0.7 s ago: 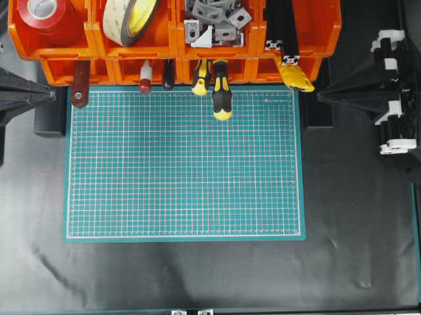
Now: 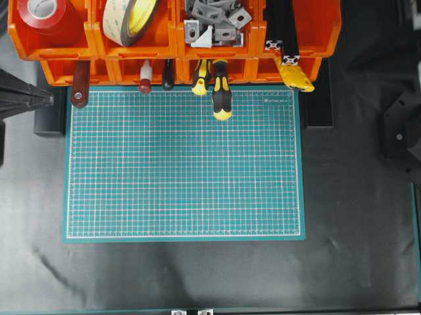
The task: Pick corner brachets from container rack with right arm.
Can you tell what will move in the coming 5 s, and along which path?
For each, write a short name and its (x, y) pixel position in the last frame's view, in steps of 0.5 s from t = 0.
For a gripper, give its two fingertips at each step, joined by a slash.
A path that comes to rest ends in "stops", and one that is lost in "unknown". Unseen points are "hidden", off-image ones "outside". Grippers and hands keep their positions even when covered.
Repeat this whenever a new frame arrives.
grey metal corner bracket: (207, 12) (207, 12) (207, 12) (207, 12) (207, 12) (208, 11) (210, 10) (211, 9) (219, 19) (243, 49) (257, 167)
robot's left gripper: (54, 93)/(54, 98) (58, 94)/(57, 100) (53, 97)/(52, 102) (54, 98)/(53, 103) (57, 99)/(56, 104) (56, 96)/(55, 102) (53, 94)/(53, 100) (51, 93)/(50, 98) (49, 91)/(49, 96) (31, 84)/(31, 90) (29, 86)/(28, 92)
robot's right gripper: (347, 69)/(347, 60) outside outside (230, 8)/outside (218, 13)/outside (207, 19)/outside (211, 14)/outside outside outside (244, 43)/(245, 30) (253, 177)/(252, 167)

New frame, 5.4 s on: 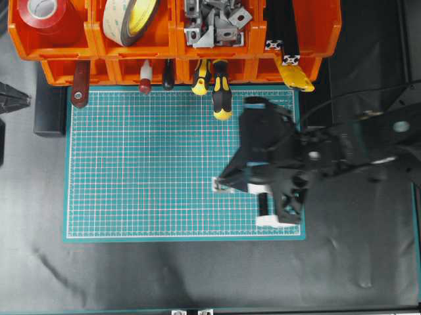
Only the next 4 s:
grey metal corner bracket: (222, 185) (203, 186) (201, 198) hidden hidden (229, 225) stops
robot's left gripper: (28, 93)/(27, 99) (28, 95)/(27, 101) (28, 97)/(27, 102) (27, 97)/(26, 103) (28, 97)/(27, 103) (27, 99)/(26, 105) (18, 96)/(17, 102) (13, 94)/(11, 100) outside
robot's right gripper: (221, 185)/(220, 176) (202, 188)/(202, 179) (201, 200)/(201, 193) (201, 207)/(199, 185) (199, 223)/(196, 178) (258, 217)/(247, 165) (312, 197)/(297, 146) (337, 188)/(321, 137) (339, 183)/(323, 133)

